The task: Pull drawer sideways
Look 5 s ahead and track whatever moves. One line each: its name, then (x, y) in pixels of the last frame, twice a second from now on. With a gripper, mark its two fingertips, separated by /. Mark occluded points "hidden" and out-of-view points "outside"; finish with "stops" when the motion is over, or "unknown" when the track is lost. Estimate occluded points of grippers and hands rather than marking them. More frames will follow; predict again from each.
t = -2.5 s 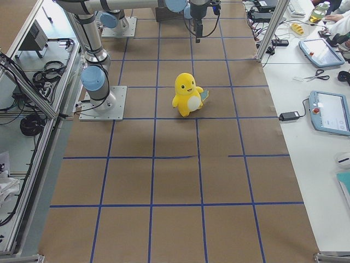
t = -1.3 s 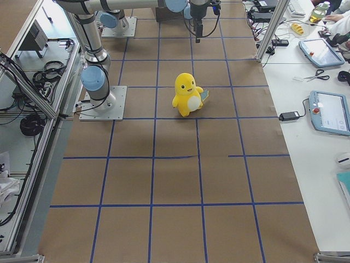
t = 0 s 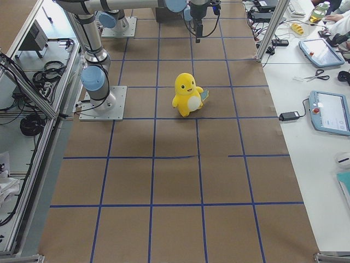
robot's left gripper: outside/(178, 3) (179, 1)/(178, 4) (180, 1)/(179, 4) (181, 2)/(180, 5) (181, 3)/(180, 6) (181, 3)/(181, 6) (182, 4)/(181, 7) (182, 5)/(181, 7) (182, 5)/(181, 8) stops

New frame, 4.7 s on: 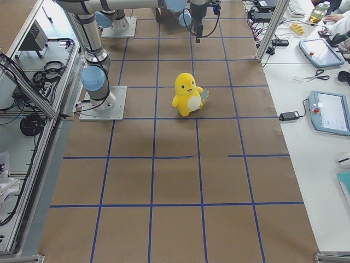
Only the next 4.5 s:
robot's left gripper: (182, 6)/(181, 9) (183, 1)/(181, 13) (184, 0)/(181, 13) outside/(181, 5) outside outside outside outside outside outside

